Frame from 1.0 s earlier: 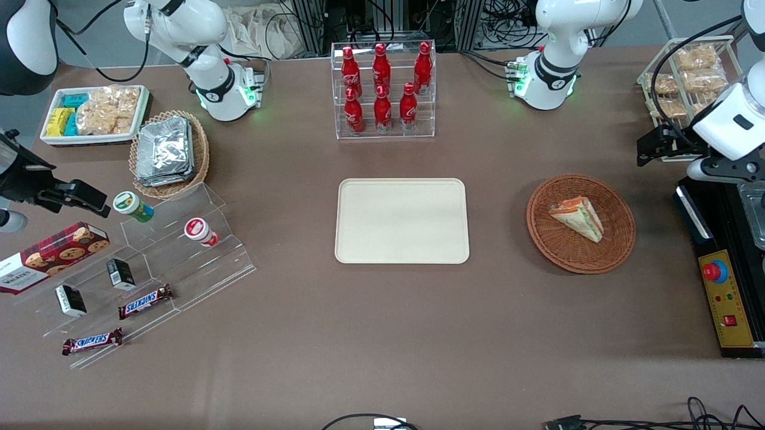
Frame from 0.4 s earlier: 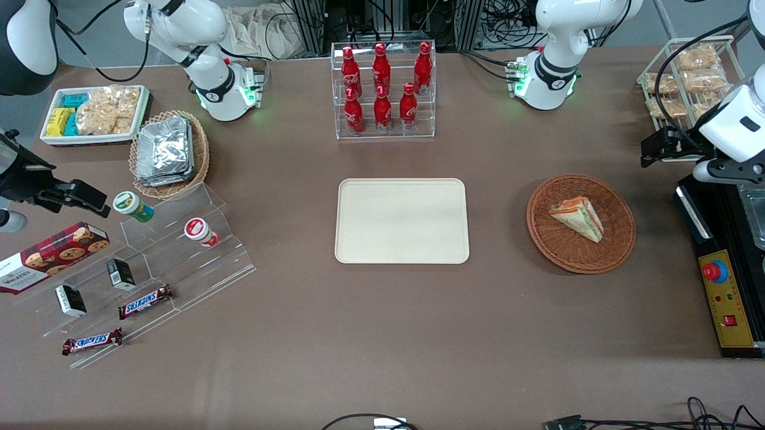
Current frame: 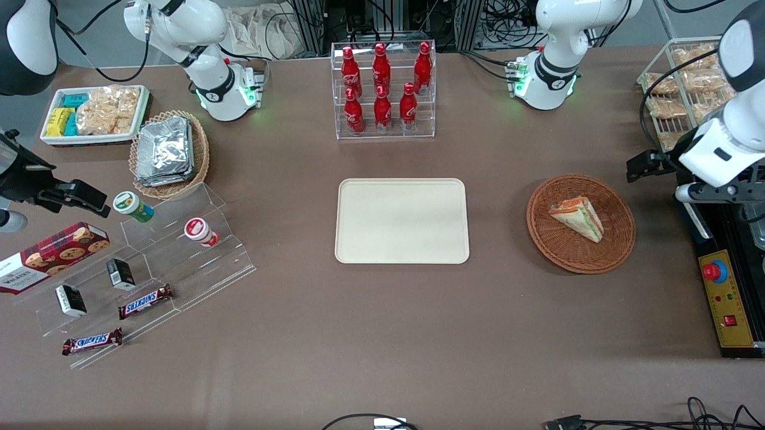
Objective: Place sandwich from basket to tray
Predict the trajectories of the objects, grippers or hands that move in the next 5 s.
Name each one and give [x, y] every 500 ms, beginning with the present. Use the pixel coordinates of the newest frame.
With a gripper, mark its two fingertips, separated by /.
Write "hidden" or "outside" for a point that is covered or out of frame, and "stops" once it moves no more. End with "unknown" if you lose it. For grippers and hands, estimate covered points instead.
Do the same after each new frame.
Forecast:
triangular sandwich: [578, 217] [578, 217] [578, 217] [578, 217] [578, 217] [578, 217] [579, 217] [583, 214] [588, 212] [569, 209] [543, 206]
gripper: [630, 178]/[676, 178] [617, 187]/[655, 181] [602, 199]/[633, 188] [582, 214]/[608, 198] [566, 219]/[590, 203] [565, 217]/[588, 201] [565, 219]/[585, 205] [571, 216]/[580, 211] [581, 201]/[591, 198] [576, 193]/[583, 193] [543, 188]/[549, 189]

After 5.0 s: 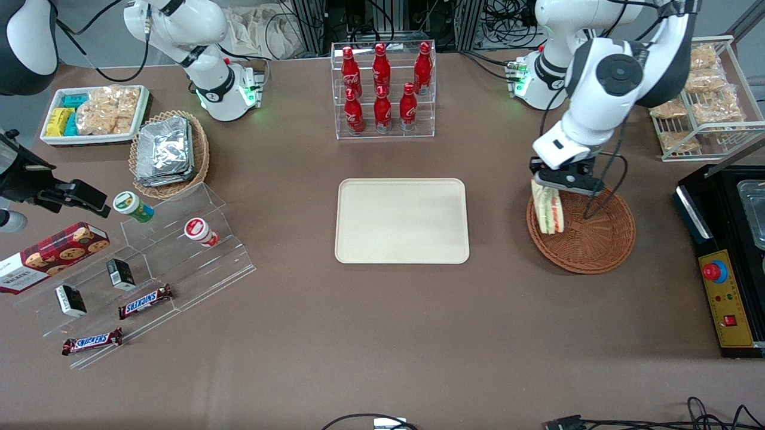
triangular sandwich: [547, 207] [489, 203] [457, 211] [447, 215] [443, 216] stops
gripper: [546, 188]/[552, 190] [486, 184]/[492, 186] [455, 189]/[461, 191] [444, 196]/[450, 198] [437, 200]/[443, 202] [434, 206]/[443, 208] [425, 208]/[455, 215] [443, 226]/[478, 224] [492, 250]/[530, 241] [537, 232]/[579, 225] [601, 212]/[645, 206]

